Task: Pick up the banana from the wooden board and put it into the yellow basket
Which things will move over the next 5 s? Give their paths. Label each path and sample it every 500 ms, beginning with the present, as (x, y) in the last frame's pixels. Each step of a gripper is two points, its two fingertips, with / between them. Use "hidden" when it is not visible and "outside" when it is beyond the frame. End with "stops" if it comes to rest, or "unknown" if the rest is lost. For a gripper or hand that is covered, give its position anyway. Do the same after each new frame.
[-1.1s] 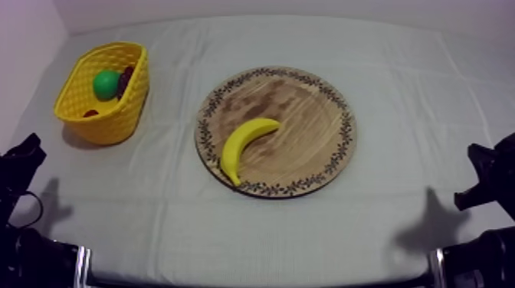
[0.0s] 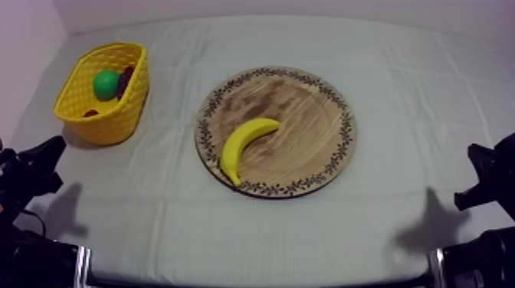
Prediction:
yellow banana: (241, 144) (241, 144) (241, 144) (241, 144) (241, 144) (241, 144) (241, 144) (241, 144) (241, 144) (239, 141) (241, 115)
robot's left gripper: (66, 144)/(66, 144) (67, 134)/(67, 134) (110, 80)/(110, 80) (208, 93)/(208, 93) (227, 107)/(245, 117) (204, 90)/(259, 124) (221, 109)/(263, 146) (225, 111)/(260, 143) (226, 124)/(255, 151) (235, 134)/(247, 145) (239, 105)/(253, 116)

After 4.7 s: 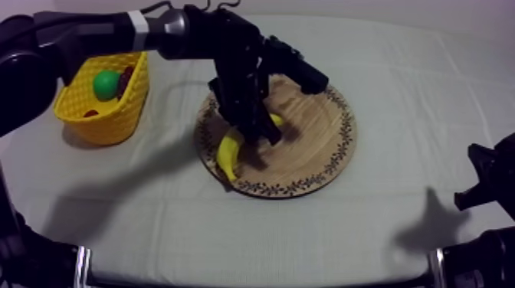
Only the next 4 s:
yellow banana: (239, 138) (243, 99) (180, 74) (118, 48) (88, 54) (90, 77) (101, 95) (103, 99) (104, 100)
robot's left gripper: (238, 128)/(249, 139) (239, 87)/(254, 98) (199, 64)/(215, 73) (122, 43)/(137, 45) (74, 46)/(88, 46) (86, 71)/(101, 71) (77, 80)/(115, 80) (61, 78)/(102, 77) (50, 104)/(74, 102)

